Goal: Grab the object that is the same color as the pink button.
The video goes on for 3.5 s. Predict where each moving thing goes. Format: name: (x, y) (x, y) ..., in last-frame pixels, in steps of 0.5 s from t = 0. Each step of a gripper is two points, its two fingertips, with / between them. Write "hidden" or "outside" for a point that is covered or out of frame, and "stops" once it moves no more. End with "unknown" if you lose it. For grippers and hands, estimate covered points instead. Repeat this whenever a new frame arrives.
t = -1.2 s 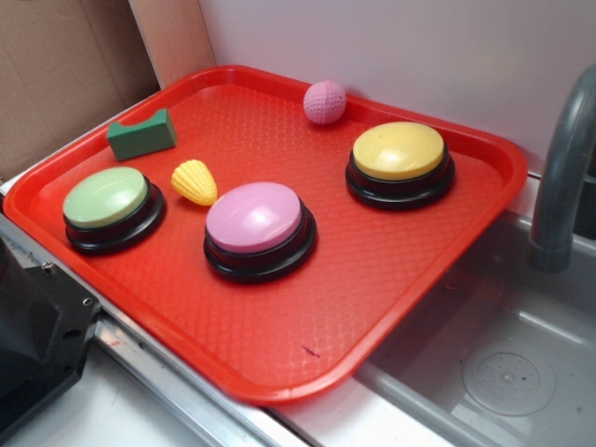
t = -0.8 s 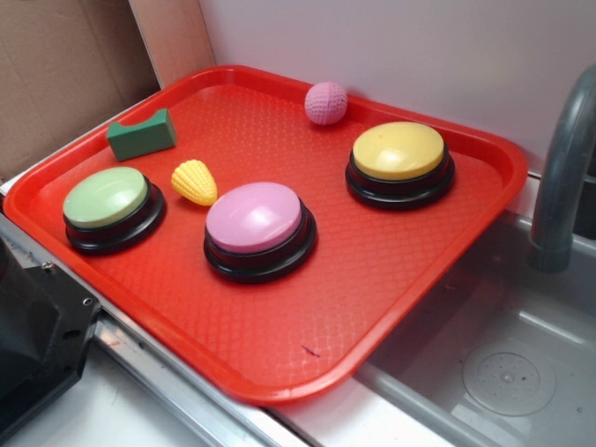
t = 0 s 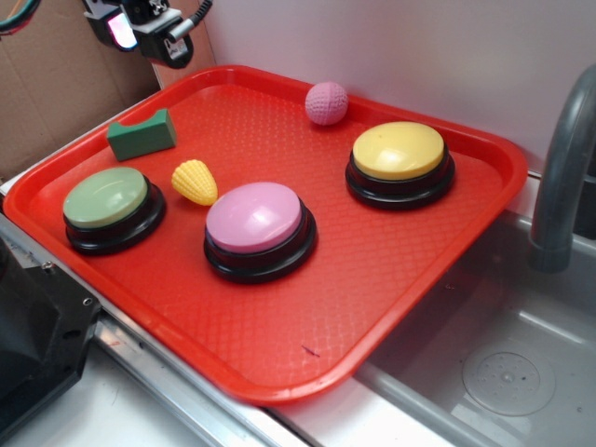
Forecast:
pink dimpled ball: (326, 103) (326, 103) (326, 103) (326, 103) (328, 106) (298, 101) (203, 63) (119, 27)
robot's right gripper: (143, 51)/(184, 63) (145, 51)/(185, 62) (254, 78)/(296, 100) (290, 86)/(333, 108) (315, 104)/(352, 124) (299, 113)/(326, 126) (164, 78)/(196, 79) (108, 29)/(144, 30)

